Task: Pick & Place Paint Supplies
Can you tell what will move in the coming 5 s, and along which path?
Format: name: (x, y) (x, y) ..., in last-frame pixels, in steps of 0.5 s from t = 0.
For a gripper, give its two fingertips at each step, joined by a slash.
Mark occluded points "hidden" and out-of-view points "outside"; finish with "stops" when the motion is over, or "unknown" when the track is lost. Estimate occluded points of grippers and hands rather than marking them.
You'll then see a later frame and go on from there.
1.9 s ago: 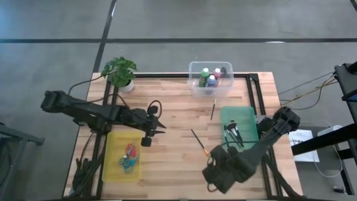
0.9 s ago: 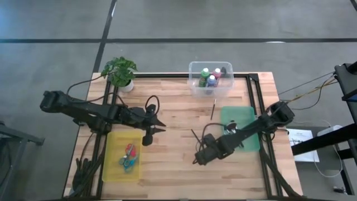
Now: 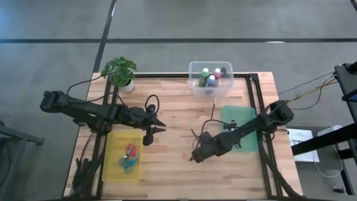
robot's right gripper: (202, 151)/(204, 150) (200, 152)/(204, 150) (199, 156)/(203, 153) (199, 151)/(203, 148) (204, 148)/(209, 145) (205, 153)/(208, 150) (204, 155)/(204, 155) (220, 136)/(220, 136) (204, 152)/(204, 152) (206, 159)/(210, 155) (207, 159)/(209, 157)

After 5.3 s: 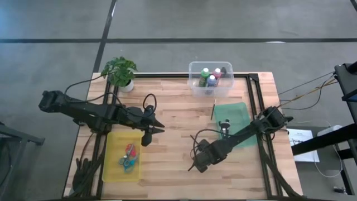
long paintbrush with orange tip: (201, 147) (201, 147) (198, 148) (218, 125) (234, 123) (237, 128) stops
robot's right gripper: (207, 159)/(209, 157) (207, 161)/(208, 160) (207, 160)/(207, 160) (222, 136)/(223, 136) (238, 138)/(238, 138) (240, 137)/(244, 137) (238, 123)/(241, 123) (238, 110)/(238, 110) (241, 112)/(241, 112) (242, 110)/(242, 110) (243, 110)/(244, 110)

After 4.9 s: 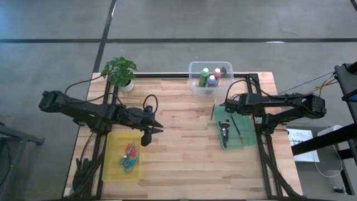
robot's left gripper: (163, 128)/(163, 132) (162, 128)/(162, 132) (162, 128)/(162, 132) (162, 129)/(162, 133) (163, 129)/(163, 133) (162, 132)/(162, 136) (159, 143)/(158, 147) (157, 145)/(156, 150) stops
robot's right gripper: (243, 110)/(243, 110) (244, 109)/(245, 109) (246, 108)/(246, 108) (247, 109)/(247, 109) (241, 107)/(241, 107) (207, 104)/(207, 104) (208, 101)/(208, 100) (198, 109)/(199, 108) (199, 118)/(206, 117) (204, 119)/(210, 119) (197, 116)/(203, 118)

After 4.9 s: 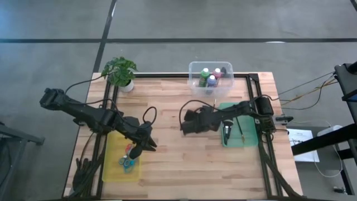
short paintbrush with white tip: (214, 109) (214, 109) (214, 109) (214, 109) (214, 109) (214, 109) (214, 109) (213, 109) (210, 111) (207, 112) (207, 112)
robot's left gripper: (156, 148)/(155, 152) (156, 148)/(154, 152) (156, 134)/(155, 138) (185, 128)/(185, 130) (213, 120)/(214, 121) (215, 116)/(215, 116) (213, 114)/(213, 114) (215, 116)/(215, 116) (212, 118)/(213, 118) (200, 132)/(200, 132) (200, 127)/(200, 127)
robot's right gripper: (199, 116)/(204, 118) (188, 121)/(193, 123) (201, 126)/(208, 127) (214, 122)/(219, 121) (221, 127)/(225, 125) (227, 129)/(230, 127) (225, 131)/(228, 128) stops

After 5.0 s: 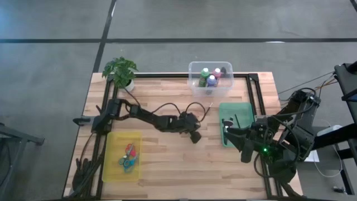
short paintbrush with white tip: (207, 112) (207, 112) (207, 112) (204, 110) (203, 110) (207, 119) (210, 128) (220, 130) (231, 130) hidden hidden
robot's left gripper: (200, 127)/(200, 127) (204, 116)/(206, 120) (201, 115)/(204, 118) (203, 118)/(205, 121) (199, 115)/(201, 116) (198, 126)/(198, 127) (199, 136)/(199, 136) (217, 131)/(217, 131) (230, 130)/(230, 131) (228, 124)/(230, 132) (197, 113)/(198, 120)
robot's right gripper: (225, 133)/(227, 129) (225, 135)/(227, 131) (226, 137)/(228, 133) (227, 139)/(229, 134) stops

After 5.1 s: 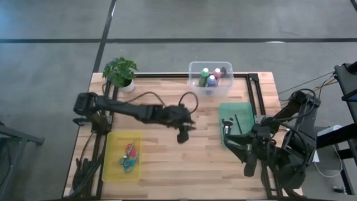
robot's left gripper: (195, 123)/(196, 129) (197, 133)/(197, 134) (186, 123)/(186, 123) (185, 124)/(185, 124) (185, 123)/(185, 123) (172, 115)/(172, 115) (156, 118)/(156, 119) (150, 121)/(150, 121) (149, 124)/(149, 124) (148, 125)/(148, 125) (143, 121)/(143, 122)
robot's right gripper: (226, 143)/(228, 136) (221, 146)/(225, 140) (234, 146)/(239, 144) (229, 144)/(234, 143) (229, 142)/(234, 141) (219, 131)/(222, 129) (213, 134)/(213, 134) (214, 132)/(213, 131) stops

